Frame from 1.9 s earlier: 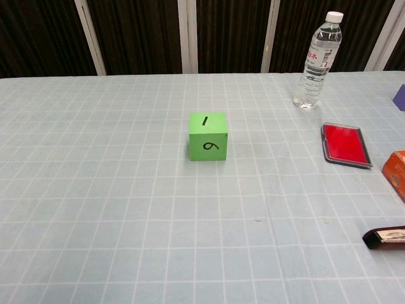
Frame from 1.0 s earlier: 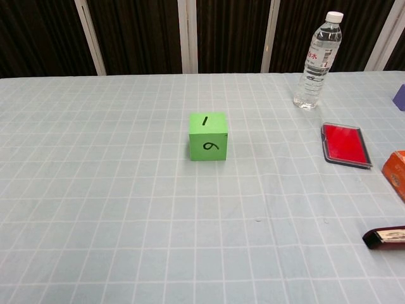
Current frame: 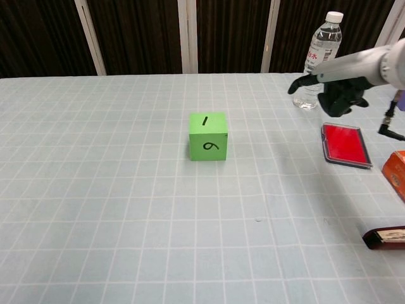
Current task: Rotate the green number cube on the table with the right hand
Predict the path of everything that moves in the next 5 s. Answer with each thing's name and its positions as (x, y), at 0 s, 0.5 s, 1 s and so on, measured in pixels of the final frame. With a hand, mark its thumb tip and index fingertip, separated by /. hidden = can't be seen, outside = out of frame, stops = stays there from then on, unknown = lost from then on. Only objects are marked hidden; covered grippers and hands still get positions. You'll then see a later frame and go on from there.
green number cube: (208, 136) (208, 136) (208, 136) (208, 137) (206, 141) (205, 146) (205, 150) (205, 154) (199, 160) (191, 166) (184, 172)
right robot hand: (334, 112)/(290, 92) (265, 111)/(236, 99) (249, 111)/(226, 104) (238, 114)/(219, 112) (233, 119)/(216, 118) (237, 123)/(218, 124) (246, 127)/(224, 130) (253, 134)/(226, 139) (253, 145)/(223, 153) (250, 160)/(215, 170) (241, 177)/(202, 188)

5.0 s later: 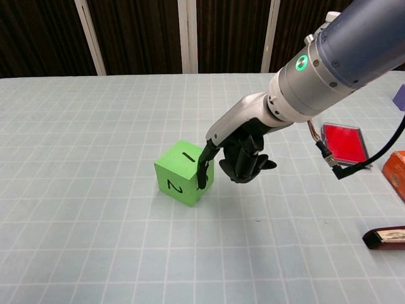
green number cube: (184, 172) (184, 172) (185, 172) (185, 172) (185, 172) (182, 171) (176, 172) (171, 172) (164, 170) stops
right robot hand: (241, 177)/(202, 188) (224, 187)/(184, 198) (226, 189)/(185, 201) (244, 186)/(196, 195) (252, 185)/(203, 191) (242, 181)/(195, 185) (227, 186)/(181, 190) (210, 195)/(165, 195) (193, 195)/(149, 190) (191, 194)/(146, 187) (254, 176)/(192, 166)

